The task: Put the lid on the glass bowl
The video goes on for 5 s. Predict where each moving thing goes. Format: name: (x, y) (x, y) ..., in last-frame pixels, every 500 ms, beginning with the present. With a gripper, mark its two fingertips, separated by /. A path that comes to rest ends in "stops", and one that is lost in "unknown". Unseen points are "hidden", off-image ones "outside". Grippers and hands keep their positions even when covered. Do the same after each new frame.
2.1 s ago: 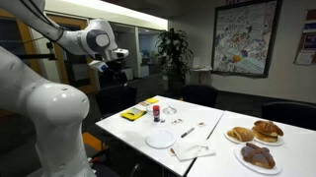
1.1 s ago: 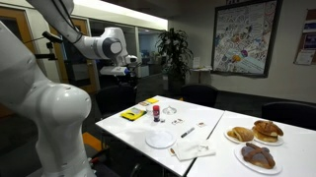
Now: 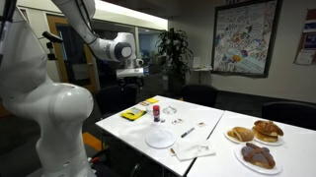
gripper: (140, 92)/(126, 93) (141, 95)/(129, 97) (144, 95)/(135, 98) (149, 97)/(142, 99) (150, 98)/(143, 101) (151, 101)/(146, 107) (151, 105)/(146, 112) (150, 109)/(146, 116) (150, 111)/(146, 117) (146, 115)/(141, 120) (139, 116)/(133, 120)

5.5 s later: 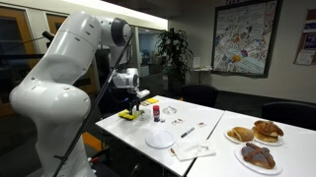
gripper: (138, 110)/(132, 115) (144, 100)/(139, 105) (163, 96)/(159, 102) (172, 93)/(169, 100) (171, 96)/(168, 102) (172, 98)/(169, 104) (172, 98)/(168, 104) (172, 100)/(167, 106) (172, 102)/(167, 107) (171, 103)/(166, 108) (171, 105)/(166, 108)

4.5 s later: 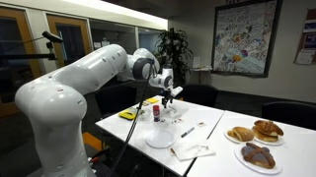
glass lid: (169, 111) (169, 111) (169, 110) (170, 110) (165, 107) (160, 101) (154, 96) (150, 96) (146, 95) (143, 97) (141, 101)
gripper: (171, 103)/(166, 108) (171, 105)/(166, 108) (170, 106)/(168, 107) (169, 105)/(168, 106) (165, 102)/(164, 103) (159, 96)/(158, 97) (156, 93)/(155, 94) (154, 94)/(153, 95) (148, 93)/(147, 93) (143, 91)/(142, 91) (141, 96)/(140, 97)

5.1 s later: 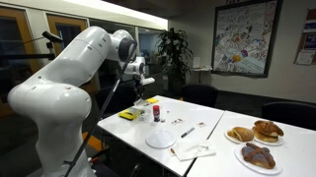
glass lid: (141, 102) (141, 102) (140, 103) (140, 104) (140, 104) (137, 106) (139, 107) (142, 109) (143, 110) stops
gripper: (141, 98)/(140, 98) (141, 97)/(140, 98) (142, 96)/(140, 96) (142, 96)/(140, 97) (140, 99)/(139, 99) (138, 100)/(137, 101) (140, 102)/(138, 102) (142, 103)/(140, 104) (143, 105)/(142, 105) stops

